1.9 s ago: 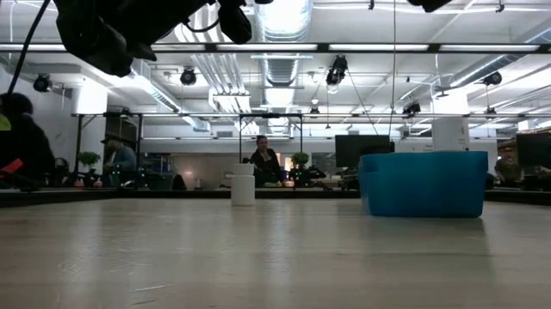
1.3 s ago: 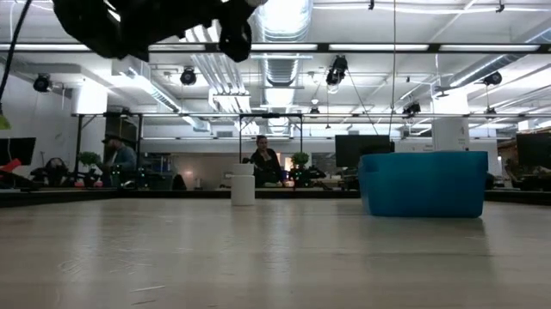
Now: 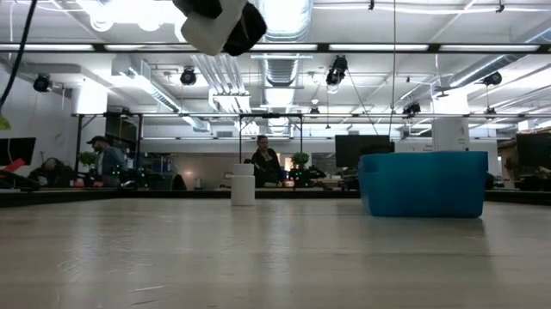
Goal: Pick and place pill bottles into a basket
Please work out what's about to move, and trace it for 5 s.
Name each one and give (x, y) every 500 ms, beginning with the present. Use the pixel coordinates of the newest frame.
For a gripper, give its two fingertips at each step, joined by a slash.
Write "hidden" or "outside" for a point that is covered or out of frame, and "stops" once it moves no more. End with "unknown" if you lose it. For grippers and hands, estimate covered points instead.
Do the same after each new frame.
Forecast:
white pill bottle: (217, 20) (230, 7) (229, 5) (224, 7) (216, 7) (197, 2) (205, 2) (225, 0) hidden hidden hidden
robot's left gripper: (242, 35)/(225, 16) (259, 17)/outside (270, 9)/outside (258, 21)/outside (248, 13)/outside (234, 7)/outside (241, 8)/outside outside outside outside outside

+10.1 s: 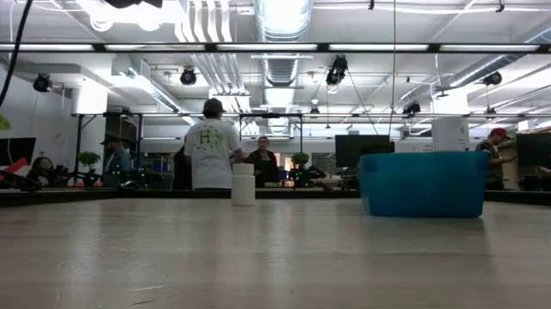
white pill bottle: hidden hidden hidden hidden hidden hidden hidden hidden hidden (308, 3) (331, 30)
robot's right gripper: outside outside outside outside outside outside outside outside outside outside (345, 19)/(336, 19)

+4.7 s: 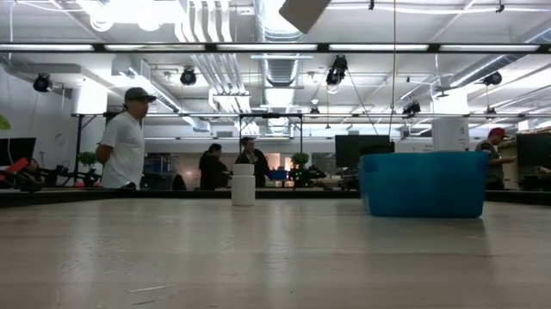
white pill bottle: (308, 3) (346, 48) (378, 94) (388, 141) (392, 172) (394, 179) hidden hidden hidden hidden hidden
robot's left gripper: outside outside outside outside outside outside outside outside (217, 20)/(215, 5) (218, 55)/(216, 54) (231, 103)/(229, 105)
robot's right gripper: outside (359, 44)/(350, 45) (379, 78)/(371, 81) (387, 123)/(379, 124) (390, 156)/(382, 157) (393, 163)/(385, 164) (394, 163)/(383, 164) (385, 141)/(375, 143) (357, 67)/(348, 75) (330, 2)/(323, 12) outside/(314, 2)

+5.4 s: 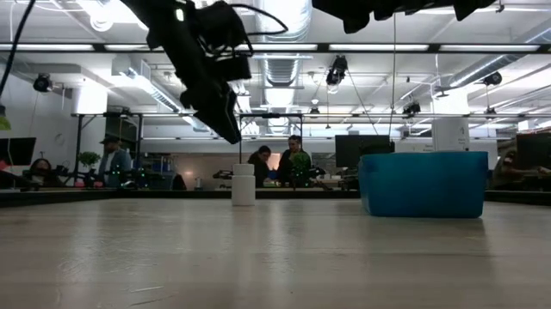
white pill bottle: (244, 185) (244, 185) (244, 185) (244, 185) (243, 185) (243, 182) (252, 147) (268, 83) (272, 30) (267, 7) hidden
robot's left gripper: (238, 135)/(235, 137) (245, 142)/(242, 143) (246, 159)/(243, 161) (246, 164)/(243, 167) (250, 170)/(247, 172) (249, 170)/(247, 172) (257, 141)/(258, 138) (273, 60)/(275, 48) (269, 32)/(268, 17) outside outside
robot's right gripper: outside/(314, 3) outside/(314, 3) outside/(314, 3) outside/(314, 3) outside/(314, 3) outside/(314, 3) outside/(314, 3) outside outside outside outside

